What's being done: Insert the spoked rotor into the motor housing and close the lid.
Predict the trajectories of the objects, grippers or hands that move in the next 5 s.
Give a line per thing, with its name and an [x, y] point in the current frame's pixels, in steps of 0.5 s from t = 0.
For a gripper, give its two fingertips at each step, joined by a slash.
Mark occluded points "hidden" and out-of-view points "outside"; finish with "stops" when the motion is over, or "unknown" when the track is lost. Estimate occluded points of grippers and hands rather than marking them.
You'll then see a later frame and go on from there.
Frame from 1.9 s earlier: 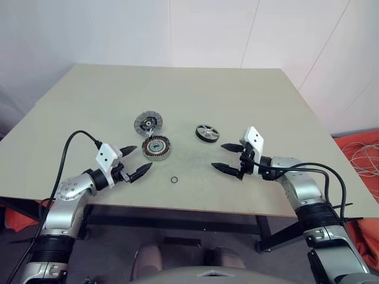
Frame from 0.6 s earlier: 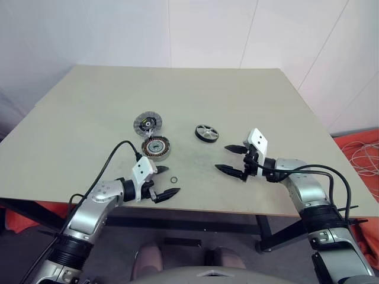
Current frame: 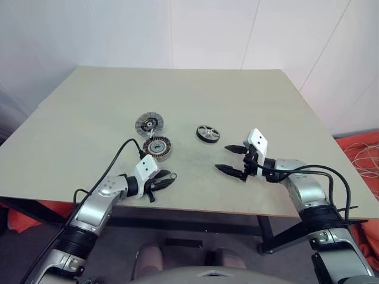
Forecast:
small metal ring: [174, 176] [177, 173] [177, 173] [177, 173] [177, 173] [177, 173] [179, 172] [176, 169] [162, 174] [145, 168] [136, 162]
left gripper: [171, 172]/[175, 179] [171, 176]/[172, 177] [155, 173]/[156, 174] [156, 173]/[158, 175] [172, 158]/[184, 177] [174, 161]/[184, 179] [177, 162]/[184, 174] [177, 164]/[181, 170] [162, 171]/[165, 176] [144, 165]/[151, 170] [133, 159]/[144, 165]

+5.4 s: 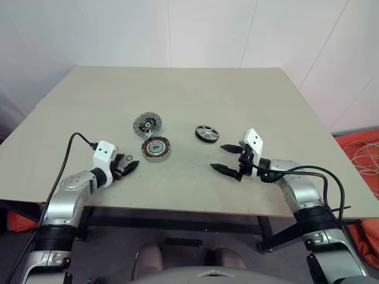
motor housing with copper coils: [156, 149] [156, 149] [156, 149] [156, 149] [157, 150] [160, 150] [163, 150] [176, 154] [182, 158] [186, 159] [182, 160]
round grey motor lid: [148, 125] [148, 125] [147, 125] [147, 125] [148, 125] [153, 126] [158, 126] [173, 128] [179, 131] [183, 131] [178, 133]
left gripper: [125, 154]/[139, 161] [125, 153]/[141, 166] [150, 149]/[156, 169] [158, 147]/[158, 172] [155, 151]/[155, 160] [158, 153]/[158, 161] [162, 154]/[161, 161] [174, 158]/[174, 165] [180, 162]/[179, 169] [184, 159]/[178, 177] [187, 159]/[171, 186]

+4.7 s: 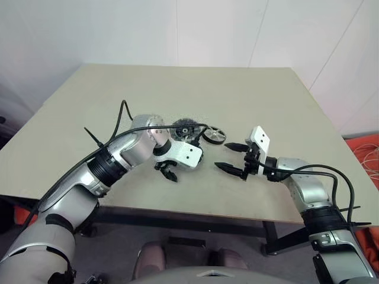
motor housing with copper coils: [187, 157] [179, 162] [177, 165] [176, 167] [174, 166] stops
round grey motor lid: [185, 131] [174, 134] [175, 138] stops
left gripper: [187, 155]/[177, 182] [187, 162]/[167, 189] [183, 163]/[167, 192] [181, 159]/[174, 187] [153, 148]/[160, 171] [118, 139]/[137, 151] [117, 149]/[136, 157] [123, 153]/[141, 159] [126, 153]/[144, 160] [129, 155]/[140, 158] [133, 158]/[137, 160]

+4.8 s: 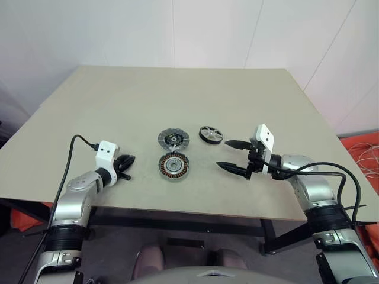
small metal ring: [132, 158] [137, 164] [158, 162] [165, 162] [173, 162] [176, 162] [174, 162] [173, 162] stops
left gripper: [131, 156]/[135, 157] [136, 161]/[140, 164] [158, 159]/[161, 165] [165, 158]/[168, 165] [173, 158]/[176, 164] [177, 154]/[180, 168] [172, 147]/[177, 171] [145, 147]/[154, 166] [114, 146]/[129, 161] [114, 148]/[130, 161] [116, 148]/[133, 161]
right gripper: [224, 143]/[216, 163] [224, 141]/[216, 162] [222, 140]/[214, 160] [222, 140]/[213, 160] [221, 141]/[212, 160] [221, 141]/[211, 160] [217, 140]/[207, 159] [200, 142]/[194, 154] [184, 150]/[183, 153] [179, 156]/[178, 158] [174, 158]/[173, 160]

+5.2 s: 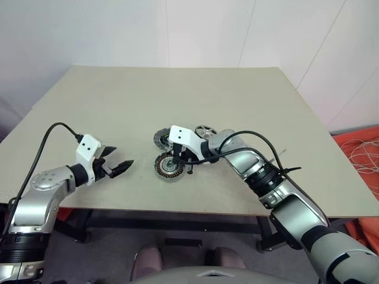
left gripper: [117, 147]/[134, 160] [120, 147]/[137, 160] [123, 146]/[139, 159] [123, 146]/[139, 159] [124, 144]/[141, 157] [126, 144]/[143, 156] stops
right gripper: [173, 159]/[172, 161] [170, 156]/[169, 158] [168, 153]/[166, 155] [168, 162]/[166, 164] [162, 154]/[161, 156] [164, 160]/[163, 163] [166, 159]/[165, 162] [170, 158]/[169, 161] [163, 155]/[162, 157] [161, 150]/[160, 153] [168, 159]/[166, 162]

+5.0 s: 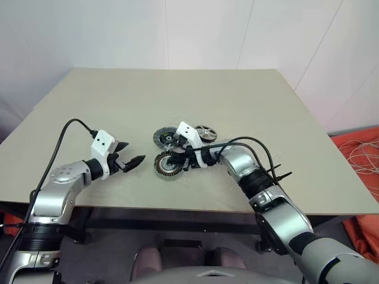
spoked rotor: [206, 134] [210, 134] [207, 134] [209, 134] [205, 134] [204, 135] [204, 132] [207, 127] [215, 134] [191, 146] [175, 158]
left gripper: [129, 143]/[146, 156] [126, 141]/[143, 153] [123, 138]/[140, 151] [122, 143]/[139, 154] stops
right gripper: [168, 159]/[166, 162] [194, 146]/[193, 148] [219, 138]/[219, 139] [209, 127]/[216, 144] [210, 126]/[214, 144] [210, 125]/[212, 144] [209, 132]/[209, 135] [211, 127]/[211, 131] [222, 134]/[223, 138] [201, 145]/[202, 149] [184, 155]/[186, 159]

